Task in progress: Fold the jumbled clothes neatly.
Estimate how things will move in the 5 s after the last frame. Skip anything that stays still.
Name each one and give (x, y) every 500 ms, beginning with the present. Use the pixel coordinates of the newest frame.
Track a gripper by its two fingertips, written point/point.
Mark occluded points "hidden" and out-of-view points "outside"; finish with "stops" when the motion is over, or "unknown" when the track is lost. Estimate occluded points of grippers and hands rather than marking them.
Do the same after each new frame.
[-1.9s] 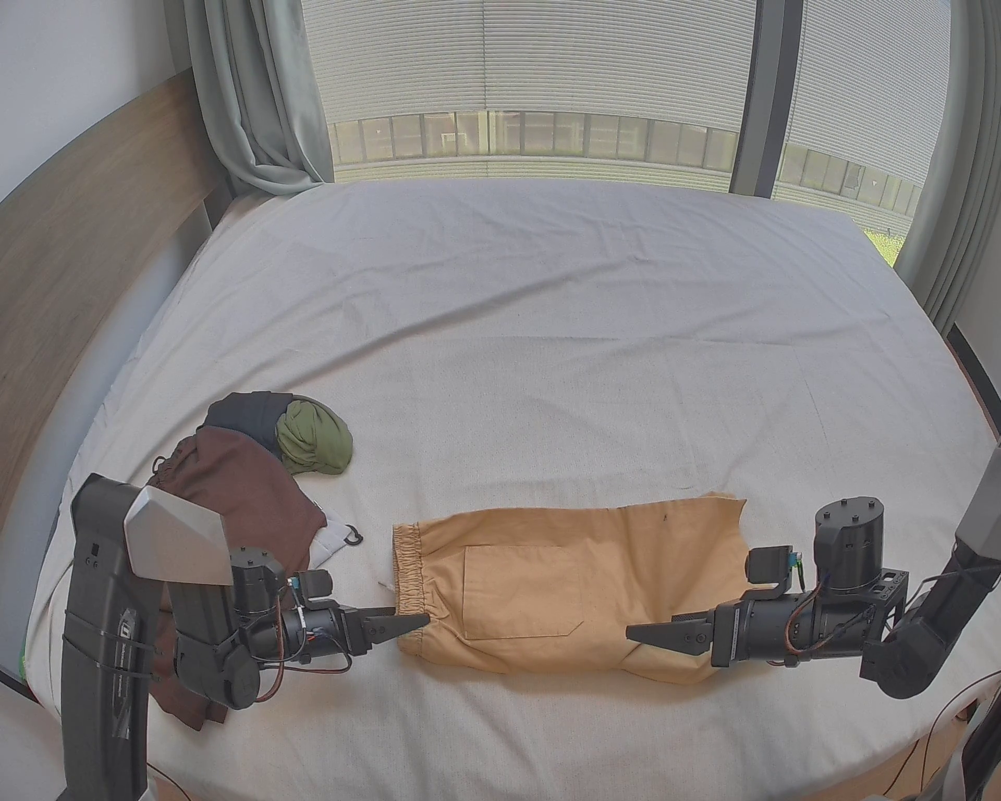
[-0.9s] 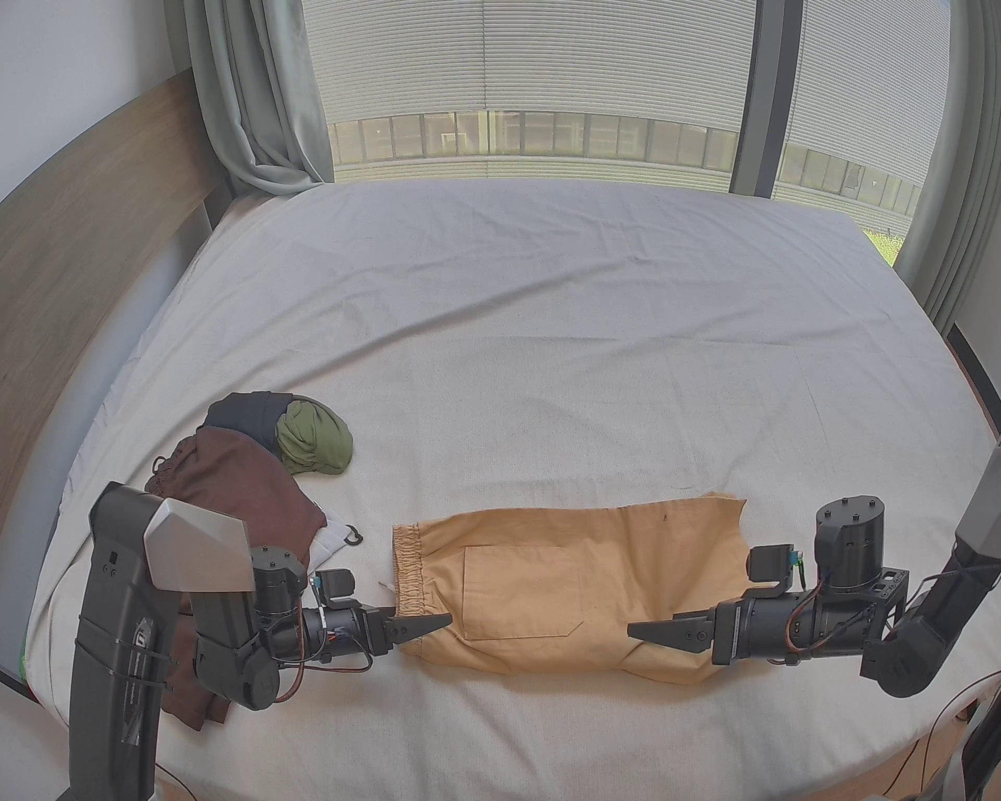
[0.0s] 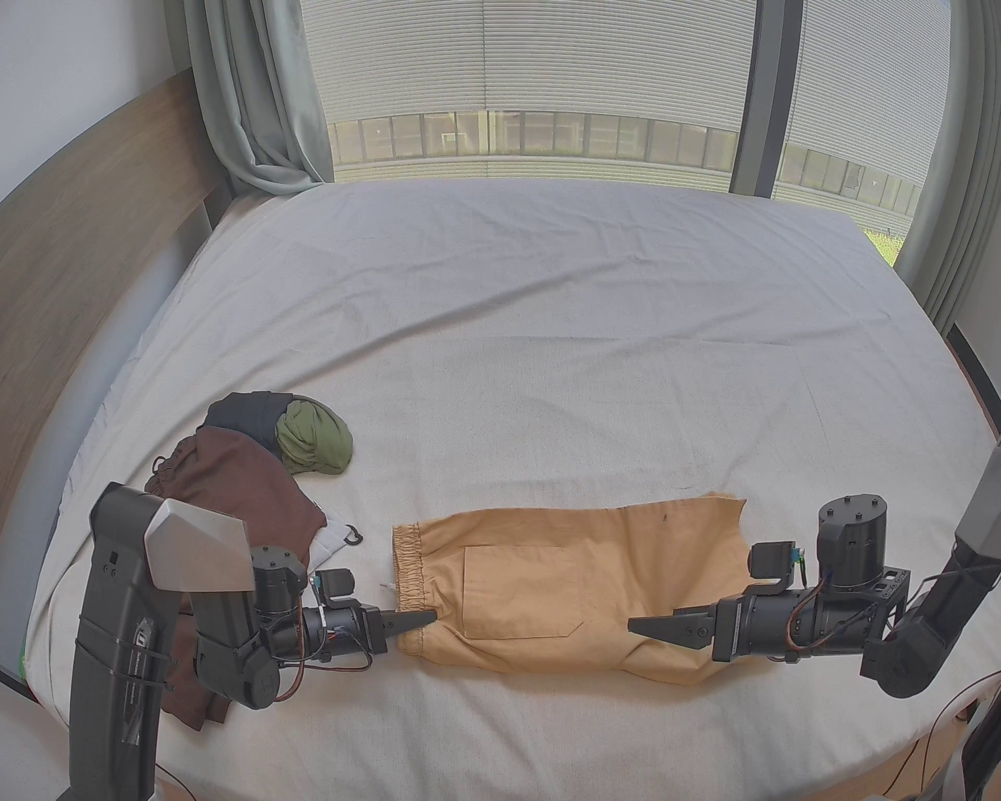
tan shorts: (576, 588) (571, 587) (556, 586) (538, 588) (516, 595) (500, 599) (497, 601) (513, 604) (537, 603) (559, 603) (569, 604)
robot's left gripper: (428, 612)/(433, 613) (408, 602)/(413, 603) (377, 581)/(381, 581) (354, 578)/(358, 579) (325, 577)/(327, 577) (309, 581)/(311, 579) (315, 581)/(317, 581) (372, 577)/(375, 580) (440, 570)/(443, 572) (482, 574)/(486, 577) (506, 578)/(510, 582)
robot's right gripper: (631, 618)/(676, 607) (639, 600)/(682, 593) (632, 629)/(675, 623) (629, 641)/(672, 635) (624, 644)/(668, 637) (618, 639)/(663, 630) (616, 639)/(661, 629) (617, 631)/(661, 621) (621, 615)/(665, 607) (628, 603)/(671, 596) (643, 587)/(685, 583)

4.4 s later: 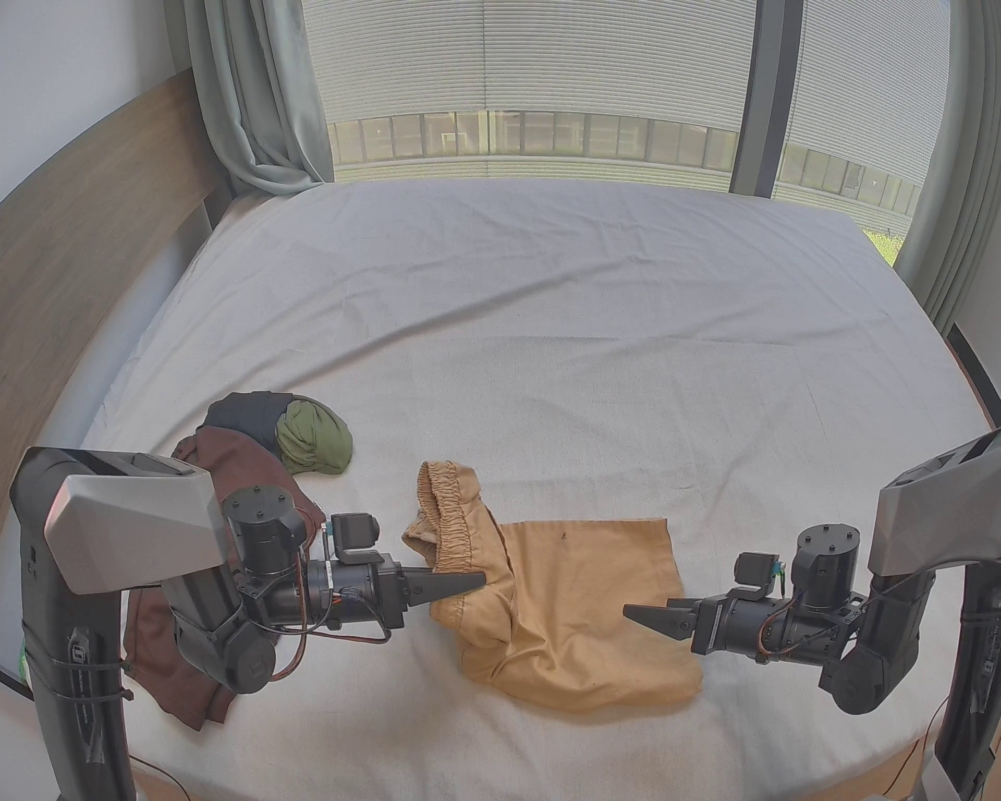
tan shorts: (557, 602) (567, 604) (577, 605) (586, 607) (593, 615) stops
robot's left gripper: (479, 574)/(483, 577) (499, 578)/(503, 581) (541, 578)/(546, 581) (580, 606)/(585, 609) (586, 626)/(596, 631) (561, 594)/(592, 607) (469, 558)/(495, 566) (326, 537)/(343, 549) (273, 534)/(295, 566) (270, 551)/(301, 606) (275, 562)/(304, 617)
robot's right gripper: (628, 604)/(671, 597) (639, 591)/(681, 586) (654, 573)/(695, 571) (667, 551)/(707, 553) (667, 549)/(707, 551) (668, 547)/(707, 549) (656, 561)/(696, 560) (640, 569)/(682, 563) (642, 583)/(685, 570) (670, 627)/(717, 605) (682, 673)/(728, 645)

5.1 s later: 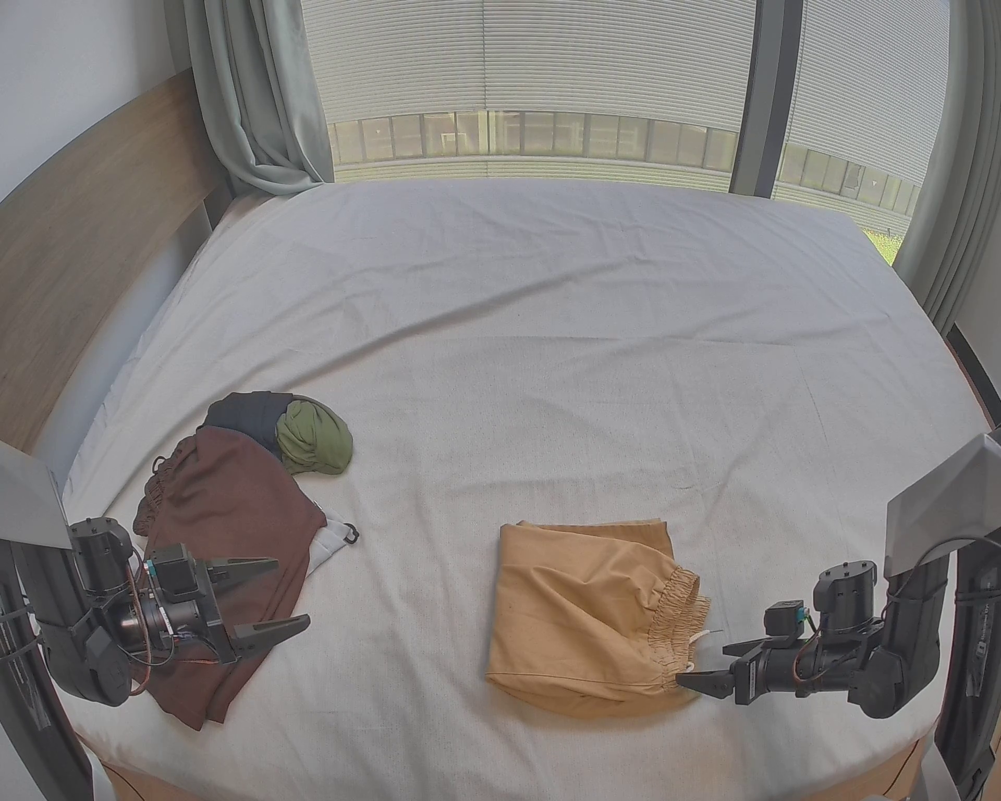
tan shorts: (594, 619) (593, 619) (592, 619) (592, 619) (591, 616) (578, 597) (559, 564) (538, 515) (521, 464) (518, 448) (519, 435)
robot's left gripper: (276, 562)/(305, 618) (280, 568)/(309, 623) (282, 570)/(310, 625) (284, 573)/(312, 628) (287, 574)/(315, 630) (294, 578)/(321, 637) (295, 578)/(323, 638) stops
robot's right gripper: (677, 673)/(723, 647) (635, 677)/(679, 666) (613, 672)/(657, 663) (632, 671)/(642, 669) (625, 664)/(636, 662) (613, 619)/(621, 615) (596, 549)/(602, 546) (563, 472)/(570, 474) (549, 419)/(557, 424) (541, 412)/(549, 417) (540, 406)/(548, 411)

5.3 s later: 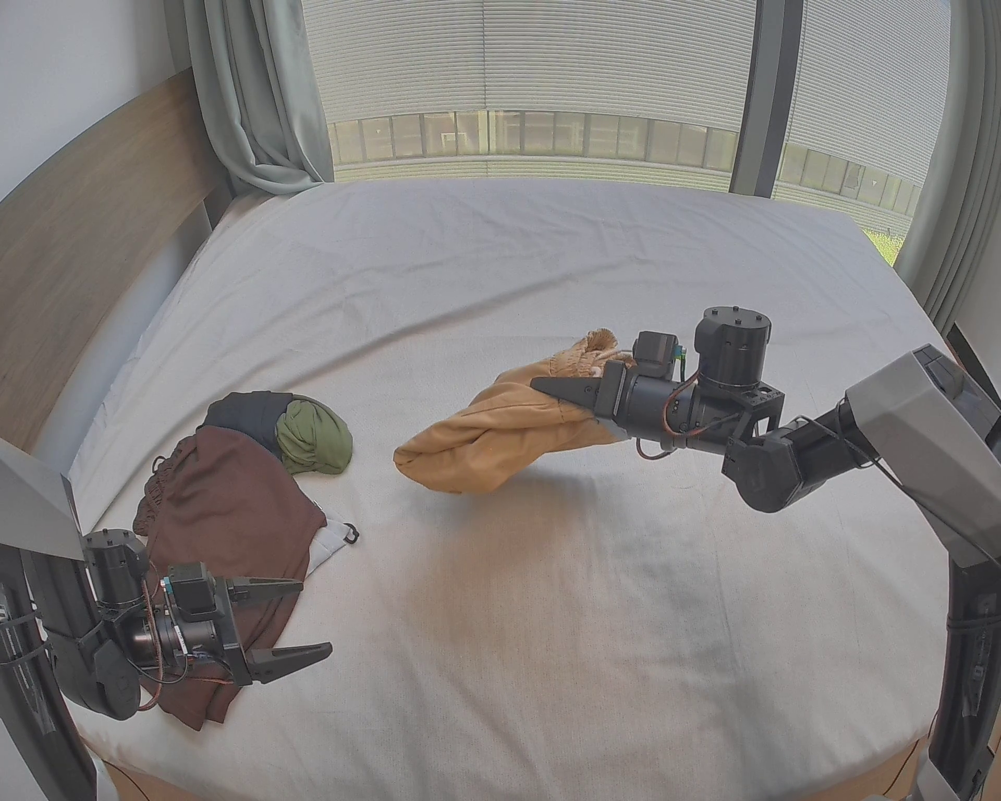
tan shorts: (515, 419) (529, 424) (529, 476) (532, 485) (536, 493) stops
robot's left gripper: (300, 585)/(327, 646) (300, 589)/(326, 649) (300, 590)/(327, 650) (301, 591)/(327, 651) (302, 592)/(328, 653) (302, 592)/(328, 652) (301, 590)/(327, 650) (301, 590)/(327, 650) (303, 591)/(329, 651) (333, 596)/(355, 666) (405, 657)/(407, 770)
robot's right gripper: (534, 372)/(542, 378) (550, 404)/(558, 409) (565, 492)/(573, 496) (564, 511)/(577, 518) (567, 574)/(606, 581) (522, 590)/(565, 585) (528, 490)/(566, 500) (545, 527)/(585, 534) (549, 536)/(589, 543) (621, 513)/(665, 503) (790, 460)/(831, 446)

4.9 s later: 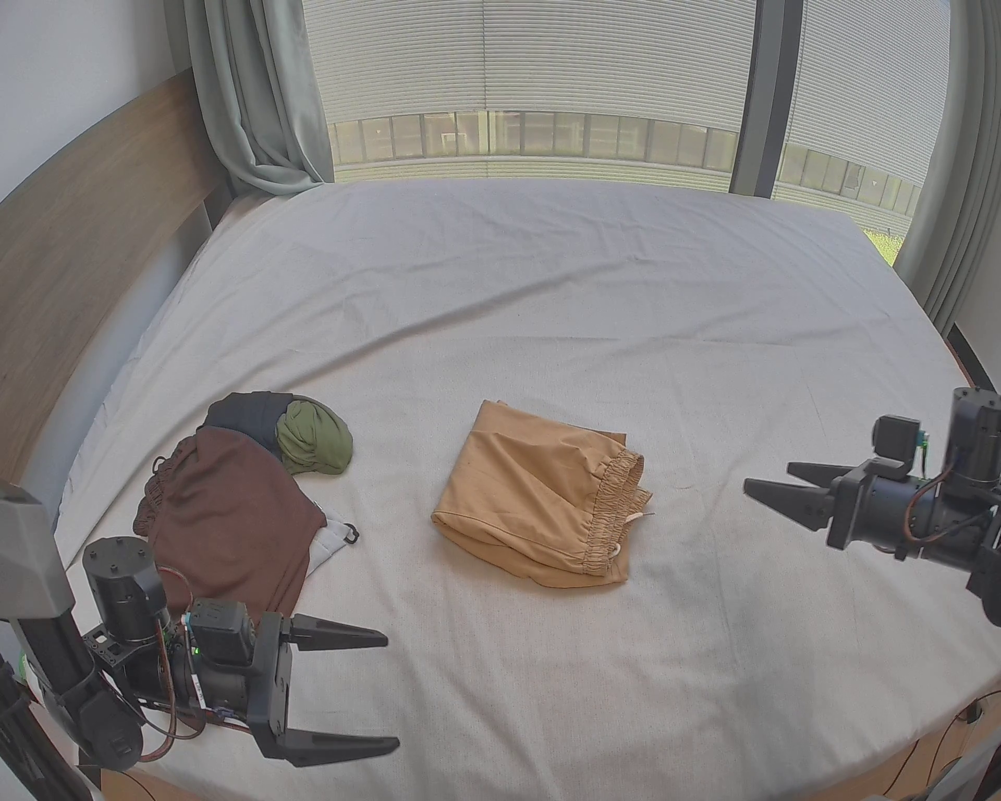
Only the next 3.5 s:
robot's left gripper: (389, 644)/(397, 747) (439, 713)/outside (300, 662)/outside (188, 728)/outside (126, 744)/outside (56, 664)/(140, 742) (44, 667)/(118, 713) (42, 669)/(112, 708)
robot's right gripper: (760, 475)/(803, 459) (863, 457)/(900, 436) (948, 464)/(978, 431) (973, 620)/(998, 548) (956, 656)/outside (965, 647)/outside (957, 655)/outside (946, 666)/(998, 630)

